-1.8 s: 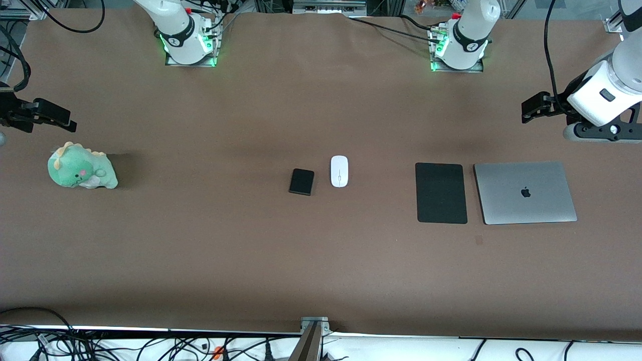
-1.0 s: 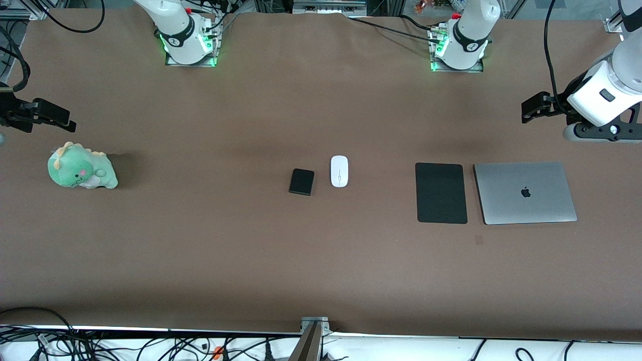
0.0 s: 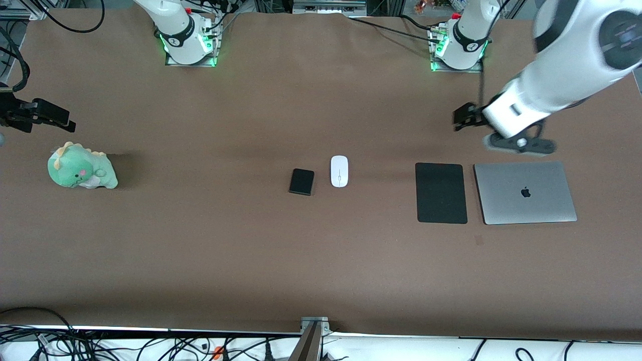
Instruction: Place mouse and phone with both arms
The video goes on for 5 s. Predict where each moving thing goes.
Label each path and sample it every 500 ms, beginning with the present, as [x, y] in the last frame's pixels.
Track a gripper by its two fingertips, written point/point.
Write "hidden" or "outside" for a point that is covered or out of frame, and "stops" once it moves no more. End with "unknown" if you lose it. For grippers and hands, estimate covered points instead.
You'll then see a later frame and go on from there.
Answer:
white computer mouse: [339, 171] [339, 171] [339, 171] hidden hidden hidden hidden hidden hidden [441, 196] [441, 197]
robot's left gripper: [456, 128]/[492, 133] [373, 156]/[404, 157] [336, 163]/[364, 163] [326, 168]/[352, 169] [327, 169]/[352, 170] [326, 172]/[349, 174] [333, 177]/[350, 177] [382, 191]/[400, 190] [444, 203]/[462, 203] [433, 200]/[449, 201] [429, 200]/[455, 201]
robot's right gripper: [33, 129]/[73, 129] [35, 130]/[74, 129] [41, 130]/[80, 129] [83, 135]/[120, 138] [122, 147]/[158, 150] [147, 163]/[181, 166] [168, 172]/[200, 175] [173, 177]/[205, 180] [220, 177]/[249, 184] [263, 179]/[290, 187] [286, 181]/[312, 185]

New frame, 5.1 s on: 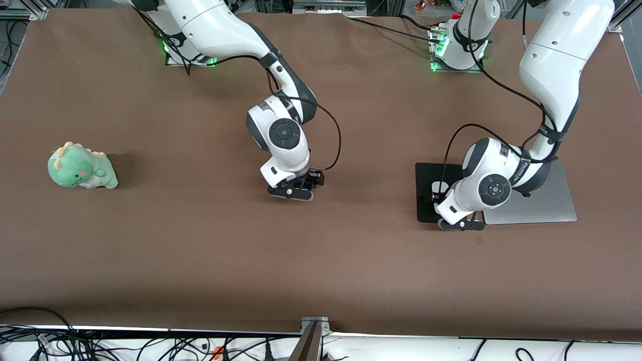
small black phone: [302, 182] [302, 182] [302, 182] hidden hidden [155, 191] [143, 191] [140, 189] [142, 185] stops
robot's left gripper: [430, 200]/[456, 202] [459, 195]/[490, 196] [507, 178]/[544, 180] [555, 147]/[598, 149] [548, 140]/[591, 144] [549, 138]/[593, 142] [545, 137]/[589, 141] [540, 136]/[584, 141] stops
robot's right gripper: [287, 181]/[313, 185] [289, 184]/[315, 186] [292, 186]/[313, 187] [277, 189]/[298, 189] [211, 212]/[234, 208] [160, 199]/[182, 196] [132, 194]/[154, 193] [130, 193]/[151, 192] [127, 188]/[149, 187] [125, 186]/[150, 184] [123, 183]/[149, 181]

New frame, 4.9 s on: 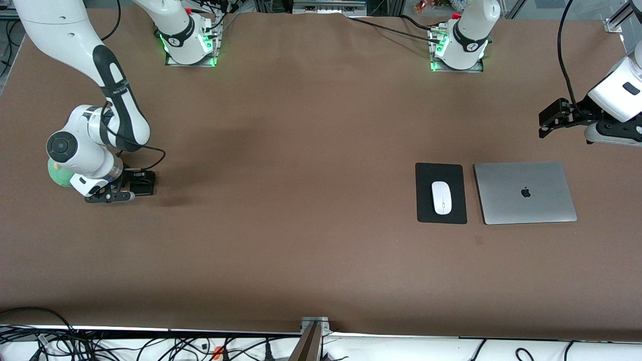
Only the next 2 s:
robot's right gripper: [124, 185]/[150, 183] [113, 175]/[141, 174] [90, 149]/[122, 148] [55, 117]/[91, 116] [35, 109]/[73, 110]

